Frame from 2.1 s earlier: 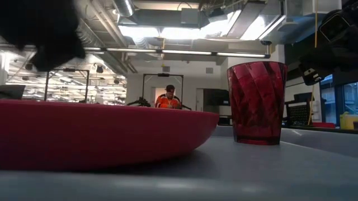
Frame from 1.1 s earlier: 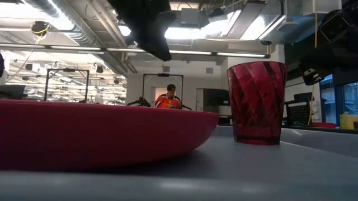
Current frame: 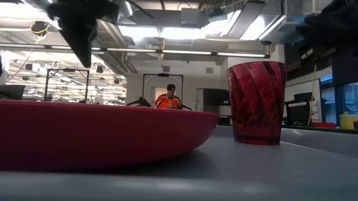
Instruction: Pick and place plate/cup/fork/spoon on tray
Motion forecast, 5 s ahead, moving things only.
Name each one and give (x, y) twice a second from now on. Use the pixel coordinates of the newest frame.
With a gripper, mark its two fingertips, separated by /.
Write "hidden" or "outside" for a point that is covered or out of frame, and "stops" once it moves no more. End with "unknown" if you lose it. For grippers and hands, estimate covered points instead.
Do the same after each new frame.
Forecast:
robot's left gripper: (89, 67)/(88, 67) (85, 42)/(82, 38) (92, 31)/(88, 28) (101, 47)/(99, 44) (102, 50)/(100, 48) stops
robot's right gripper: (301, 20)/(293, 28) (303, 7)/(294, 14) (303, 4)/(295, 11) outside outside outside (244, 48)/(248, 49) (221, 64)/(225, 66) (217, 98)/(221, 100) (214, 109)/(219, 110) (216, 124)/(222, 123)

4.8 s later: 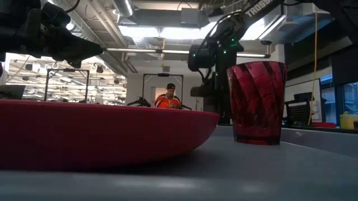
fork with orange handle: hidden hidden hidden hidden hidden (222, 85) (225, 43) (246, 24) (271, 38) (284, 89) (288, 113)
robot's right gripper: (216, 120)/(221, 120) (213, 123)/(218, 123) (214, 127)/(219, 127) (213, 131)/(218, 131) (216, 127)/(216, 127) (214, 85)/(214, 85) (211, 43)/(211, 43) (207, 22)/(208, 22) (217, 63)/(218, 63) (241, 116)/(243, 116) (252, 120)/(254, 120)

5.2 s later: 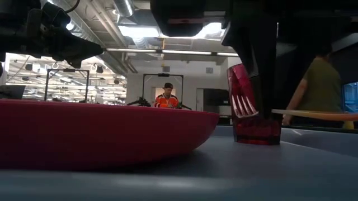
fork with orange handle: (290, 113) (300, 127) (293, 148) (281, 154) (281, 153) (281, 153) (279, 157) stops
robot's right gripper: (253, 120)/(260, 120) (264, 119)/(273, 119) (263, 139)/(273, 138) (249, 148)/(257, 148) (248, 148)/(257, 148) (249, 148)/(257, 148) (244, 148)/(262, 148) (214, 76)/(229, 78) (195, 14)/(204, 18) (186, 32)/(193, 34) (198, 88)/(204, 88)

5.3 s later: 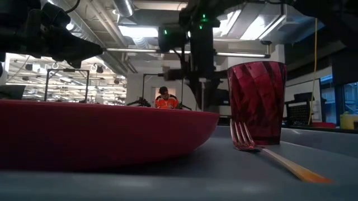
metal spoon: hidden hidden hidden hidden (190, 92) (203, 26) (255, 49) (297, 76) (317, 96) (317, 115) (318, 128)
robot's right gripper: (196, 105)/(201, 105) (192, 122)/(198, 122) (192, 128)/(198, 128) (193, 129)/(196, 129) (181, 97)/(181, 97) (193, 15)/(193, 15) (229, 34)/(229, 34) (255, 90)/(255, 90) (337, 100)/(337, 100) (325, 130)/(325, 129) (316, 129)/(316, 129)

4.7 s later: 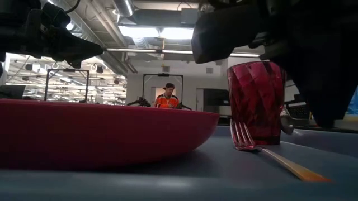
metal spoon: (318, 123) (319, 131) (321, 137) (320, 142) (319, 144) (319, 144) (319, 145) (319, 145) (314, 147) (309, 149) (309, 149)
robot's right gripper: (317, 129)/(317, 129) (320, 137)/(320, 137) (327, 142)/(327, 142) (333, 153)/(334, 153) (320, 152)/(326, 151) (320, 152)/(326, 151) (318, 154)/(325, 153) (318, 155)/(324, 153) (312, 158)/(328, 155) (311, 158)/(329, 155) (318, 146)/(337, 144)

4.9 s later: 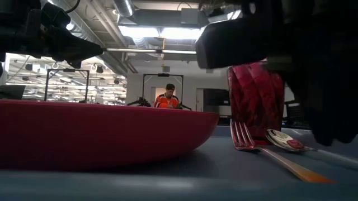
robot's right gripper: (309, 145)/(326, 143) (352, 159)/outside (349, 160)/outside (338, 163)/outside (338, 165)/outside (294, 94)/(313, 96) (249, 53)/(264, 58) (191, 6)/(201, 11) outside outside outside

